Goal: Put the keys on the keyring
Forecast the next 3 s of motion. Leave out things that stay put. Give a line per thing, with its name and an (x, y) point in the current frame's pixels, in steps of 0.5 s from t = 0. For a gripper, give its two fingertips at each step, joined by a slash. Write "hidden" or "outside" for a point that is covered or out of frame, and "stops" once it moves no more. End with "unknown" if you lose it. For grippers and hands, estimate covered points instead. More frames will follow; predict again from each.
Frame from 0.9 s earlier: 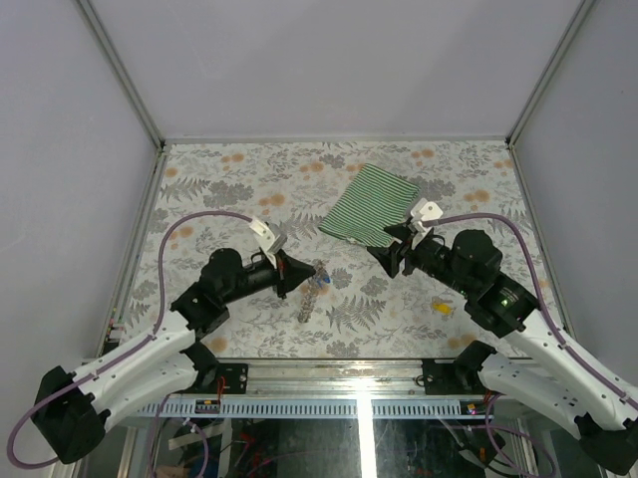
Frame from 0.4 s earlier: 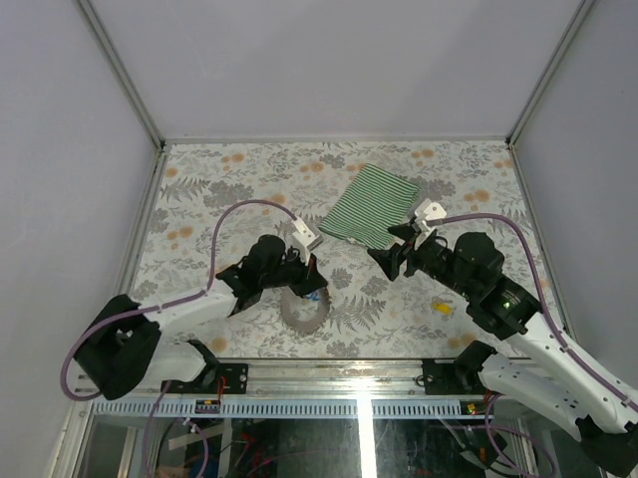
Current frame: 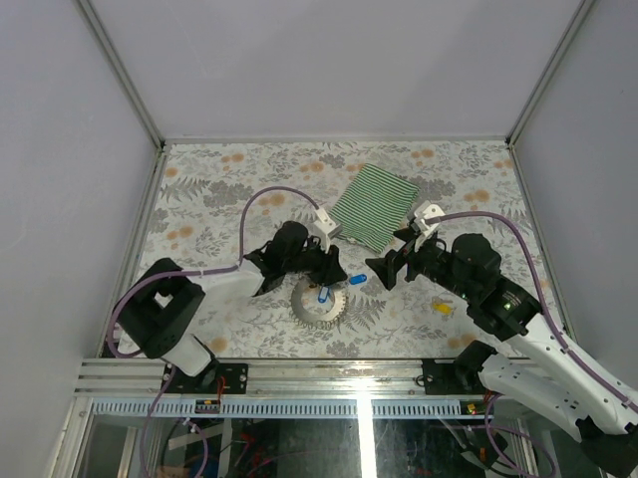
robot's left gripper: (342, 269)/(347, 274) (307, 224)/(332, 234) (240, 212)/(274, 213) (202, 238)/(237, 234) (201, 244)/(236, 239) (200, 245)/(235, 239) (196, 245)/(231, 239)
robot's right gripper: (368, 259)/(394, 233) (373, 252)/(404, 235) (402, 233)/(434, 227) (424, 255)/(458, 250) (422, 258)/(455, 255) (420, 250)/(453, 249) (426, 245)/(461, 243)

